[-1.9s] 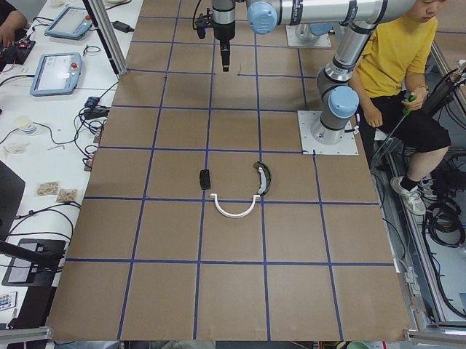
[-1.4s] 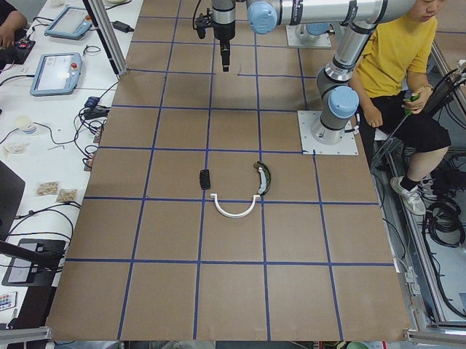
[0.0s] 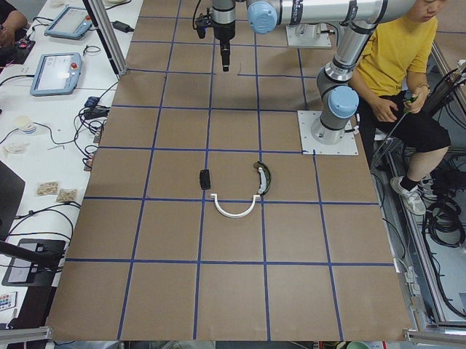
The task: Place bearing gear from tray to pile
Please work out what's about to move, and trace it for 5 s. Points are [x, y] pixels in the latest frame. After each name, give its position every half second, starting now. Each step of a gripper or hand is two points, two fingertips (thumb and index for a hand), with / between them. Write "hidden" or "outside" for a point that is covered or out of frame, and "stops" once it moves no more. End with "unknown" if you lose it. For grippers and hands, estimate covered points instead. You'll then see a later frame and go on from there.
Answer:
hand of person in yellow on the left: [398, 109]/[396, 119] [402, 105]/[402, 114] [407, 101]/[408, 109] [396, 110]/[394, 116] [382, 121]/[377, 126] [382, 121]/[377, 125] [382, 120]/[377, 125] [382, 120]/[377, 125] [380, 120]/[376, 125] [380, 119]/[376, 124] [381, 118]/[379, 123]
hand of person in yellow on the right: [410, 100]/[405, 103] [411, 98]/[406, 103] [413, 97]/[408, 102] [419, 94]/[417, 100] [417, 94]/[419, 100] [401, 98]/[401, 104] [385, 103]/[384, 109] [374, 105]/[373, 112] [371, 105]/[371, 112] stops
robot's left gripper: [226, 72]/[225, 58] [226, 72]/[225, 57] [226, 72]/[225, 58] [226, 72]/[225, 58] [226, 72]/[225, 58] [226, 72]/[225, 58] [226, 72]/[225, 58] [226, 72]/[225, 58] [226, 72]/[225, 58] [226, 74]/[224, 59] [219, 78]/[218, 64]
robot's right gripper: outside outside outside outside outside outside outside outside [219, 44]/[219, 41] [232, 75]/[232, 72] [224, 71]/[223, 63]

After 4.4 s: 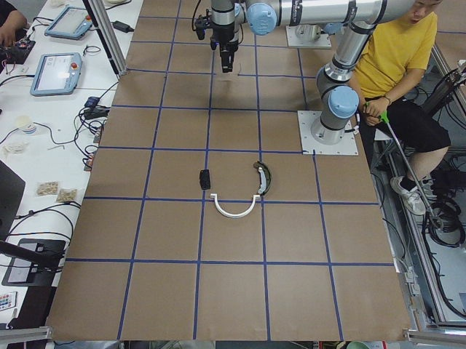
small black bearing gear: [230, 70] [230, 73] [230, 76] [229, 79] [229, 79] [229, 79] [229, 79] [229, 79] [229, 79] [224, 80] [208, 87]
hand of person in yellow on the left: [379, 119]/[375, 124] [381, 118]/[378, 123] [382, 117]/[381, 121] [384, 116]/[384, 120] [388, 121]/[388, 126] [391, 125]/[390, 131] [389, 130]/[388, 137] [388, 135]/[385, 142] [387, 140]/[384, 146] stops
hand of person in yellow on the right: [367, 105]/[368, 112] [369, 103]/[371, 110] [372, 102]/[374, 109] [374, 100]/[377, 107] [379, 99]/[382, 106] [385, 98]/[386, 106] [394, 98]/[393, 105] [402, 98]/[399, 104] [408, 100]/[403, 106] stops
robot's left gripper: [226, 73]/[224, 59] [222, 78]/[219, 64] [213, 76]/[213, 61] [217, 75]/[219, 62] [220, 80]/[224, 68] [223, 83]/[228, 71] [226, 84]/[230, 73] [226, 84]/[230, 76] [228, 83]/[230, 79] [226, 81]/[227, 78] [208, 89]/[209, 85]
robot's right gripper: [231, 71]/[231, 68] [227, 77]/[227, 70] [214, 30]/[213, 19] outside outside outside outside outside outside outside outside

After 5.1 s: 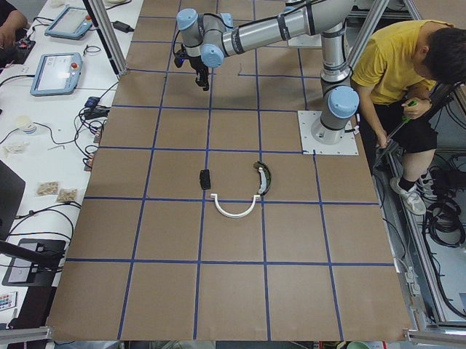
small black bearing gear: [206, 88] [213, 121] [220, 153] [225, 171] [227, 176] [229, 181] stops
small black bearing gear: hidden hidden [221, 72] [222, 75] [224, 80] [225, 85] stops
hand of person in yellow on the left: [387, 140]/[384, 147] [389, 135]/[386, 141] [392, 130]/[388, 136] [393, 128]/[388, 133] [391, 128]/[387, 133] stops
robot's left gripper: [206, 91]/[207, 88] [202, 125]/[203, 121] [216, 154]/[216, 150] [230, 182]/[230, 176] [232, 185]/[232, 180] [230, 183]/[230, 178] [228, 188]/[229, 171] [206, 156]/[210, 139] [204, 105]/[205, 91] [215, 89]/[215, 76] [220, 92]/[221, 79]
robot's right gripper: outside outside [216, 50]/[217, 47] [226, 86]/[227, 83] [218, 67]/[220, 58] [216, 9]/outside outside outside outside stops

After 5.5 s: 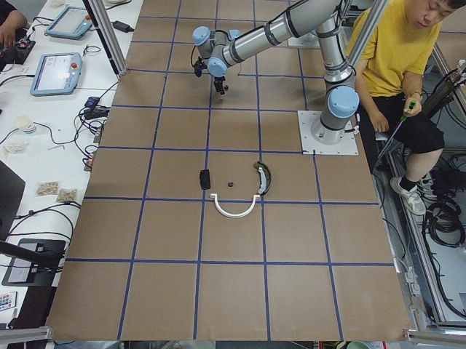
small black bearing gear: [226, 87] [226, 87] [226, 88] [225, 98] [221, 115] [218, 131] [219, 147] [223, 161] [227, 175] stops
robot's left gripper: [223, 94]/[224, 82] [225, 94]/[225, 84] [226, 94]/[227, 84] [228, 91]/[228, 88] [221, 92]/[221, 88] [214, 123]/[214, 119] [221, 159]/[222, 155] [227, 172]/[227, 168] [229, 177]/[229, 172] [231, 179]/[231, 175] [231, 180]/[231, 175]

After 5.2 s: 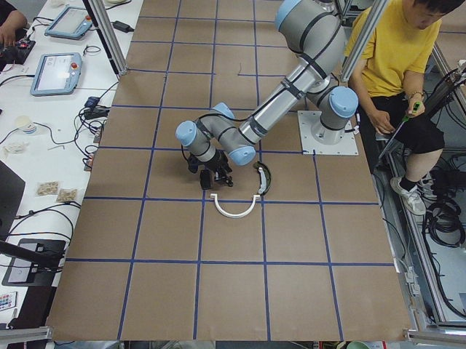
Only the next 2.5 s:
robot's left gripper: [230, 182]/[231, 173] [221, 175]/[221, 159] [203, 125]/[205, 109] [211, 80]/[213, 65] [219, 68]/[221, 54] [227, 67]/[228, 52]

